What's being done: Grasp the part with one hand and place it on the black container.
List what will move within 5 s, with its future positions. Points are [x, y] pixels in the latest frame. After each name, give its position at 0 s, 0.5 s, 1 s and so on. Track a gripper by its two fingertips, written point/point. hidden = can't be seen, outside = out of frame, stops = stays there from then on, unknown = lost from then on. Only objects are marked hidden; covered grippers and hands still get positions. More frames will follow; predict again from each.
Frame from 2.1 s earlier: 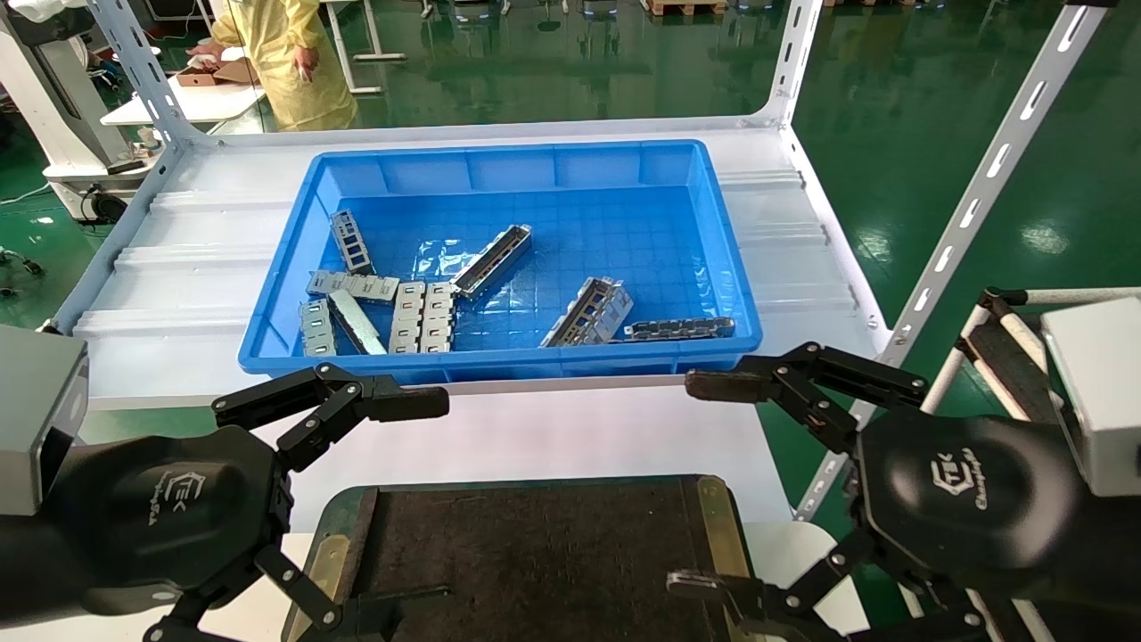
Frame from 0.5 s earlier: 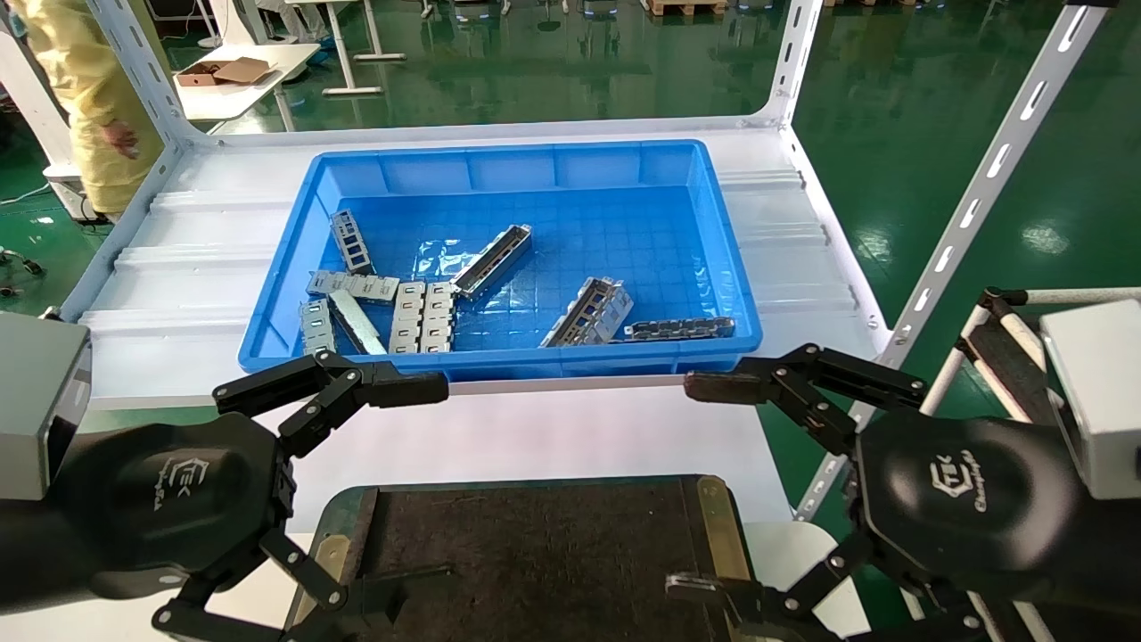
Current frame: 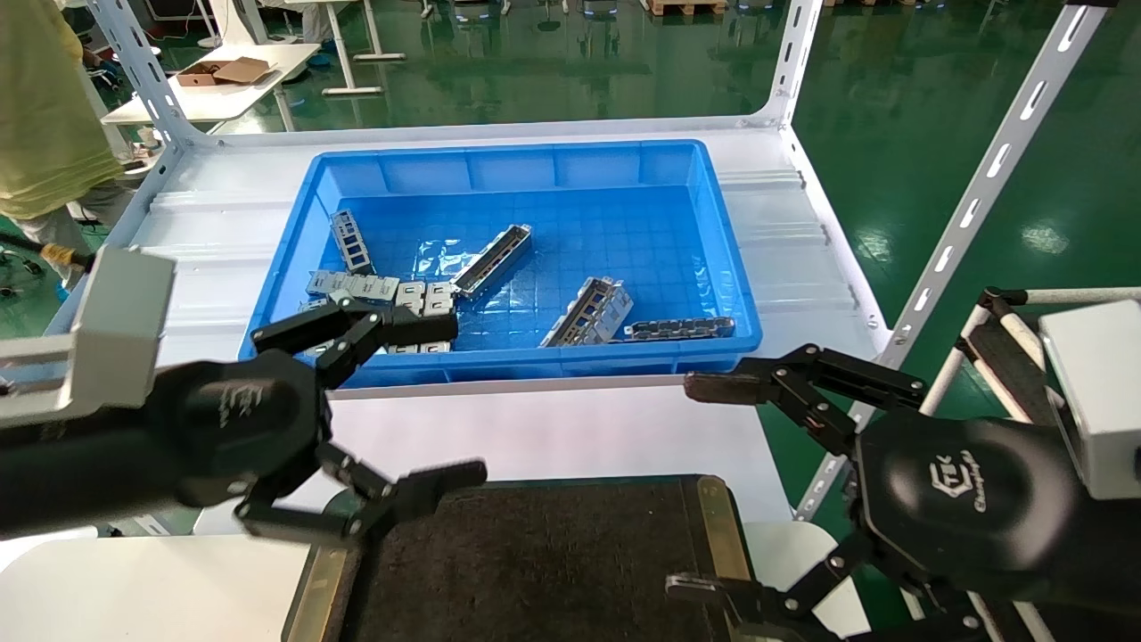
robot's left gripper: [469, 448]/[447, 334] [488, 321]/[453, 245] [498, 257]/[455, 202] [494, 241]/[446, 199] [477, 237]/[424, 204] [460, 219]/[404, 190] [465, 230]/[409, 203] [465, 231]/[410, 204] [465, 230]/[409, 203] [471, 237]/[416, 210] [494, 263]/[441, 235]

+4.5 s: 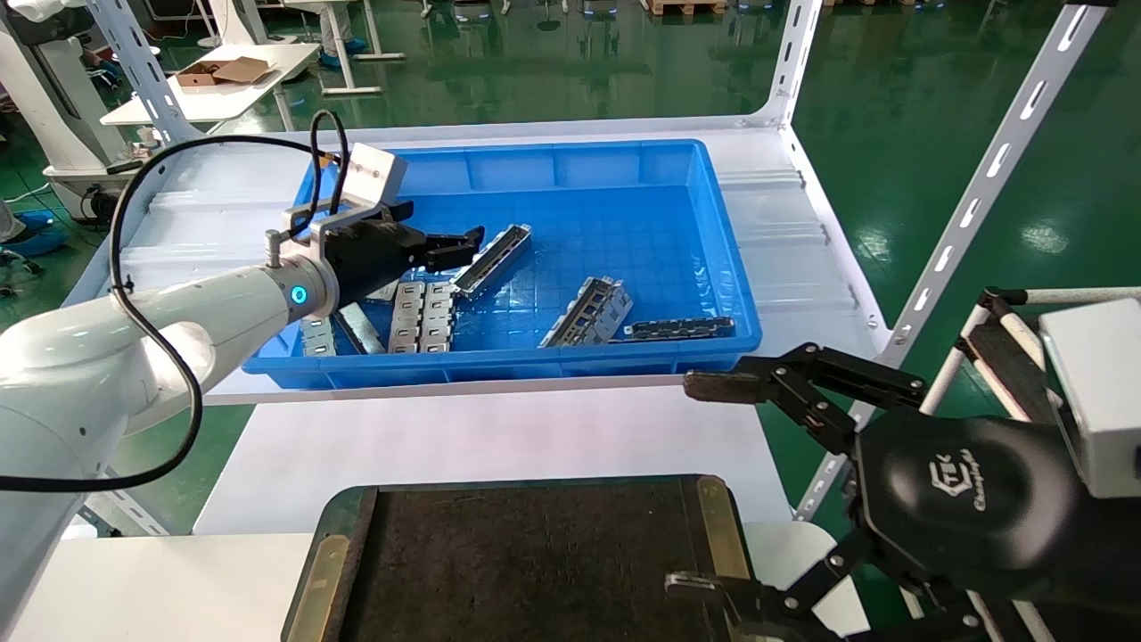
silver metal part: [492, 260] [492, 260] [493, 259] [495, 251] [497, 243] [532, 213] [586, 265] [629, 378] [621, 496] [592, 544] [581, 529]
robot's left gripper: [472, 239]/[417, 212] [495, 264]/[442, 236] [505, 270]/[455, 245] [498, 266]/[461, 249] [499, 250]/[482, 242] [537, 213]/[523, 205] [587, 254]/[575, 242] [624, 384]/[612, 369] [627, 512]/[614, 500] [601, 538]/[587, 534] [589, 522]/[576, 522]
robot's right gripper: [743, 568]/[744, 412] [743, 568]/[744, 412] [741, 565]/[742, 413] [727, 543]/[730, 427] [714, 506]/[716, 454] [711, 485]/[712, 472] stops

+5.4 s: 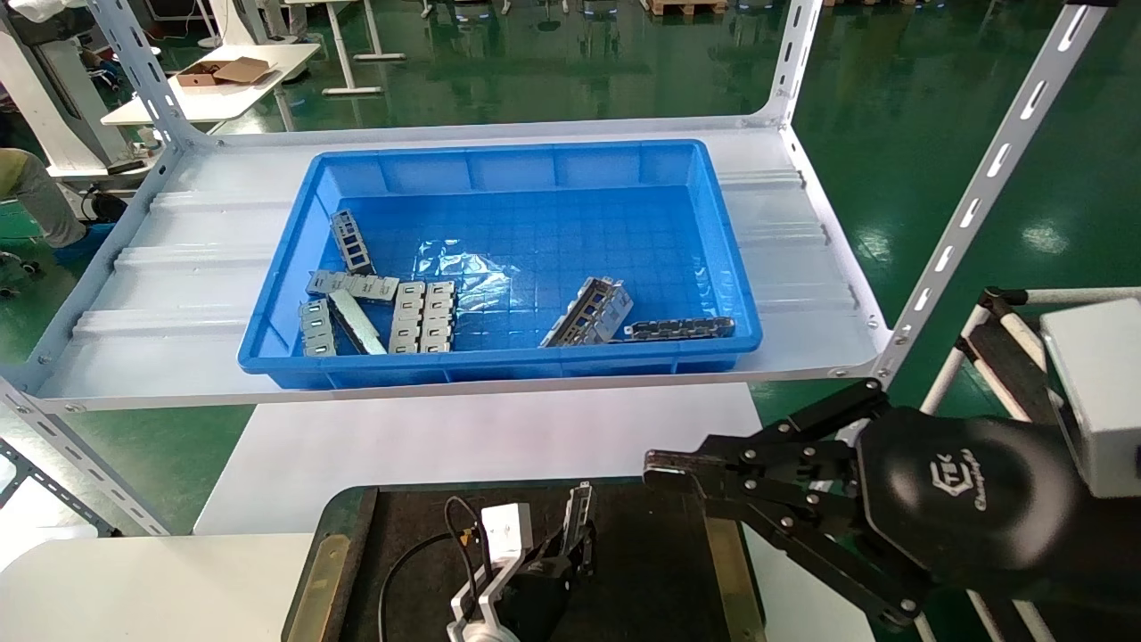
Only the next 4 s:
robot's left gripper: [582, 528]/[568, 529] [578, 539]/[565, 540] [580, 546]/[565, 547] [593, 538]/[564, 540] [593, 524]/[545, 516] [578, 531]/[524, 508] [572, 553]/[522, 515] [553, 579]/[507, 532] unknown
robot's right gripper: [711, 482]/[712, 475] [711, 482]/[712, 475] [711, 490]/[713, 468] [717, 519]/[720, 443] [733, 554]/[736, 420] [742, 567]/[744, 412] stops

